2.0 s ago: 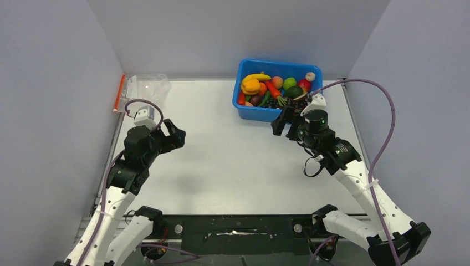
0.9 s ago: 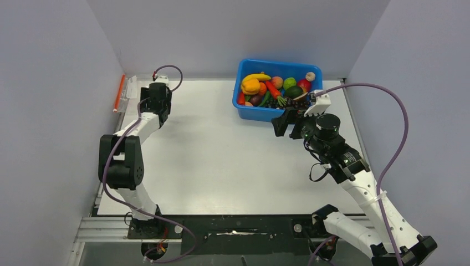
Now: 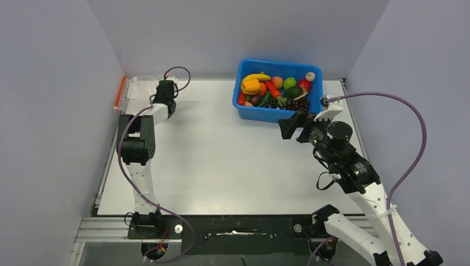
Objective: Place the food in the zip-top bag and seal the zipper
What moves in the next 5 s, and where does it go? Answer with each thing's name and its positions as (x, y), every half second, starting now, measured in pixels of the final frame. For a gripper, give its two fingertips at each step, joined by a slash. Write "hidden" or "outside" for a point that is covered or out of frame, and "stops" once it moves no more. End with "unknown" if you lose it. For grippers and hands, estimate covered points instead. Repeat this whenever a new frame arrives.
clear zip-top bag with orange zipper: (142, 93) (153, 95) (170, 94) (195, 112) (210, 131) (214, 140) (214, 141) (213, 141) (212, 141) (209, 139) (209, 136)
robot's left gripper: (157, 103)/(160, 103) (164, 96)/(164, 96) (169, 98)/(169, 98) (188, 121)/(188, 121) (193, 141)/(193, 141) (168, 134)/(178, 128) (183, 136)/(193, 132) (189, 152)/(197, 150) (185, 154)/(192, 152) (187, 155)/(193, 153) (189, 156)/(194, 154)
robot's right gripper: (280, 120)/(301, 119) (279, 123)/(300, 123) (273, 126)/(293, 125) (261, 131)/(278, 131) (258, 130)/(275, 131) (258, 131)/(275, 131) (252, 134)/(264, 137) (238, 138)/(249, 142) (231, 139)/(242, 144) (227, 135)/(235, 139) (223, 134)/(227, 135)

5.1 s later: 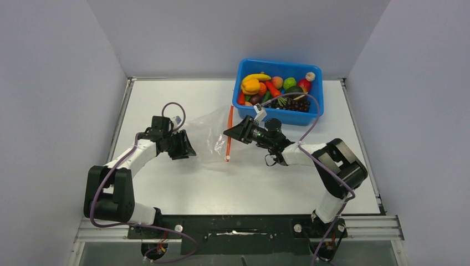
clear zip-top bag with orange zipper: (209, 135) (220, 137) (225, 129) (224, 130) (223, 133) (223, 134) stops
robot's left gripper: (189, 156)/(195, 154) (191, 145)/(198, 143) (207, 136)/(215, 138) (210, 135)/(220, 137) (215, 137)/(222, 139) (219, 138)/(219, 138) (219, 136)/(219, 136) (221, 139)/(221, 139) stops
robot's right gripper: (225, 132)/(228, 133) (235, 131)/(235, 131) (227, 129)/(227, 129) (220, 128)/(221, 128) (219, 129)/(219, 129) (225, 127)/(229, 128) (235, 122)/(240, 125) (230, 124)/(236, 128) (230, 124)/(235, 128) (229, 121)/(234, 125) (225, 120)/(233, 128)

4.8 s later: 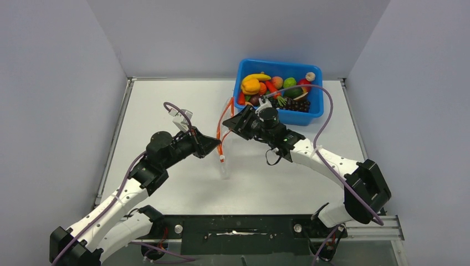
clear zip-top bag with orange zipper: (225, 136) (225, 136) (227, 131) (231, 127) (226, 132) (220, 136) (214, 140) (212, 139) (211, 138) (209, 142) (207, 142)
robot's left gripper: (220, 140)/(220, 140) (221, 141)/(221, 141) (214, 140)/(219, 142) (213, 123)/(224, 127) (220, 126)/(221, 126) (198, 117)/(198, 117) (204, 130)/(204, 130) (208, 136)/(208, 136) (210, 135)/(210, 135) (205, 133)/(205, 133) (202, 136)/(202, 136)
robot's right gripper: (225, 123)/(230, 127) (228, 123)/(229, 124) (232, 125)/(232, 125) (231, 117)/(231, 117) (227, 123)/(227, 123) (248, 128)/(248, 128) (233, 139)/(237, 139) (227, 137)/(242, 137) (221, 135)/(237, 136) (233, 137)/(246, 139) (223, 138)/(239, 137)

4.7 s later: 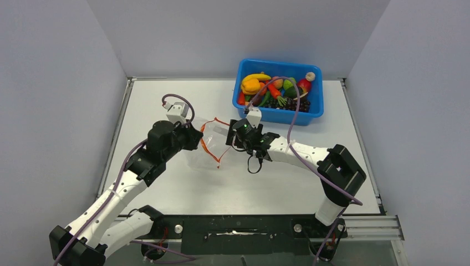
yellow bell pepper: (250, 86) (250, 86) (250, 86) (250, 86) (250, 86) (251, 86) (253, 86) (258, 84) (255, 95) (242, 118) (223, 135)
robot's left gripper: (202, 133)/(202, 133) (203, 140)/(203, 140) (202, 144)/(202, 144) (202, 146)/(202, 146) (203, 147)/(203, 147) (204, 148)/(204, 148) (202, 147)/(202, 147) (199, 145)/(199, 145) (195, 143)/(195, 143) (200, 142)/(200, 142) (203, 144)/(203, 144)
robot's right gripper: (231, 138)/(246, 139) (222, 133)/(239, 128) (251, 105)/(265, 103) (254, 90)/(272, 89) (246, 91)/(262, 88) (246, 89)/(262, 85) (248, 91)/(260, 88) (253, 85)/(266, 81) (258, 98)/(272, 94) (237, 129)/(248, 118) (222, 147)/(229, 130)

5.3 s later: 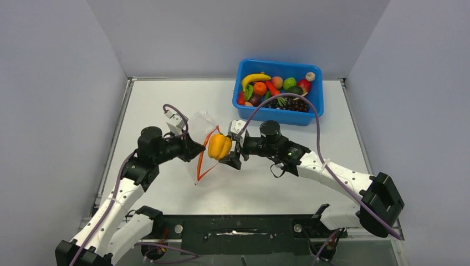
clear zip-top bag with orange zipper: (203, 146) (203, 147) (202, 147) (199, 150) (197, 155) (196, 156) stops
yellow bell pepper: (220, 146) (215, 151) (213, 151) (207, 150) (186, 160) (185, 161) stops
robot's right gripper: (220, 158)/(224, 140) (216, 163)/(220, 144) (214, 162)/(218, 144) (209, 158)/(215, 138) (210, 151)/(220, 133) (243, 110)/(260, 102) (278, 93)/(295, 90) (282, 95)/(301, 93) (285, 91)/(303, 90) (286, 92)/(304, 92) (289, 92)/(302, 92)

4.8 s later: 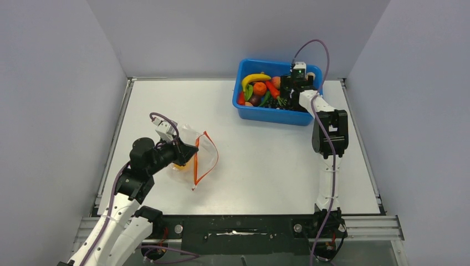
dark green avocado: hidden (292, 90) (292, 88) (289, 86) (271, 100) (251, 116) (234, 131) (222, 147) (215, 155) (210, 161) (205, 165)
robot's right gripper: (287, 93)/(305, 93) (288, 92)/(300, 91) (289, 90)/(301, 90) (287, 86)/(300, 85) (270, 95)/(283, 92) (250, 120)/(261, 114) (233, 137)/(243, 127) (221, 154)/(228, 142) (215, 161)/(221, 149) (213, 162)/(223, 145) (225, 132)/(240, 119)

